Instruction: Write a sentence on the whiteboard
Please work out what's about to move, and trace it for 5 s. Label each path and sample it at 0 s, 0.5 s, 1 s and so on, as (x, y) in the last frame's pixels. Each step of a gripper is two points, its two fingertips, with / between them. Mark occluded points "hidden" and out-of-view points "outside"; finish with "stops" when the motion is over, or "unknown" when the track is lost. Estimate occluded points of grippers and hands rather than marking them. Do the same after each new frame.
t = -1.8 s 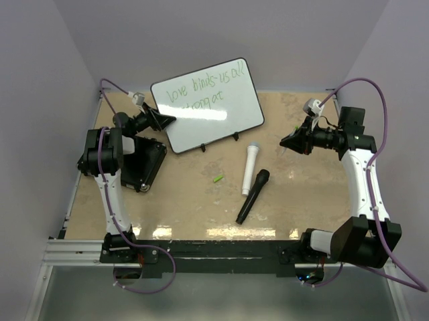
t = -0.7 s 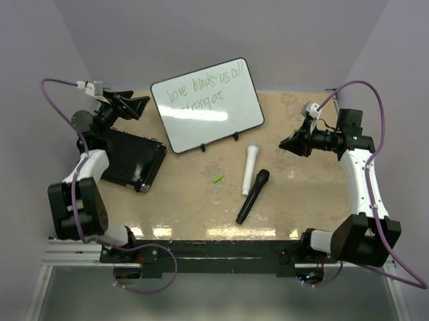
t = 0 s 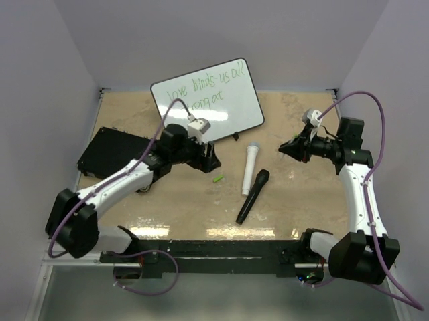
green marker cap: (218, 179) (218, 179) hidden hidden (236, 173) (244, 170) (254, 168) (244, 172) (232, 184) (225, 188) (225, 188)
white marker pen: (289, 147) (289, 146) (289, 146) (289, 146) (285, 147) (274, 144) (262, 141) (262, 145) (252, 153) (244, 160) (241, 164)
robot's left gripper: (204, 155)/(219, 163) (215, 172)/(222, 177) (215, 177)/(219, 180) (216, 178)/(218, 180) (230, 176)/(231, 177) (254, 172)/(255, 173) (254, 168)/(255, 169) (248, 169)/(249, 171) (229, 186)/(230, 187) (224, 189)/(225, 190) (225, 189)/(226, 190)
robot's right gripper: (280, 148)/(281, 146) (279, 148)/(281, 145) (279, 148)/(281, 145) (279, 148)/(281, 146) (276, 149)/(277, 147) (259, 146)/(260, 143) (252, 145)/(253, 142) (253, 147)/(253, 145) (244, 154)/(245, 152) (237, 159)/(238, 158) (234, 161)/(235, 161)

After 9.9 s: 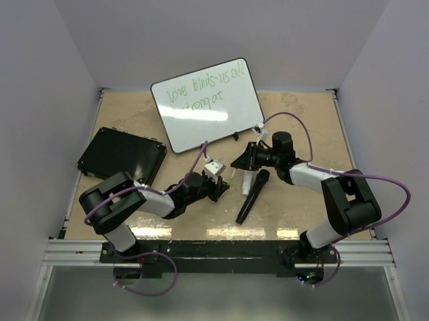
green marker cap: (228, 184) (228, 183) (230, 179) (231, 172) (230, 168) (230, 166) (232, 159) (240, 162) (259, 159) (283, 159) (285, 173)
white marker pen: (237, 165) (237, 166) (237, 166) (236, 162) (235, 159) (234, 157) (236, 151) (245, 153) (263, 149) (284, 150) (280, 162)
robot's left gripper: (227, 184)/(229, 185) (228, 183)/(229, 184) (230, 179)/(231, 180) (229, 171)/(231, 172) (230, 167)/(231, 168) (229, 166)/(231, 166) (231, 159)/(232, 160) (231, 157)/(237, 162) (219, 149)/(232, 163) (187, 146)/(206, 155) (180, 155)/(200, 162)
robot's right gripper: (231, 164)/(233, 164) (231, 165)/(233, 165) (231, 166)/(232, 165) (229, 161)/(230, 161) (229, 158)/(230, 158) (227, 157)/(229, 157) (228, 151)/(230, 151) (232, 155)/(233, 154) (258, 145)/(260, 145) (281, 148)/(283, 147) (283, 157)/(294, 153)

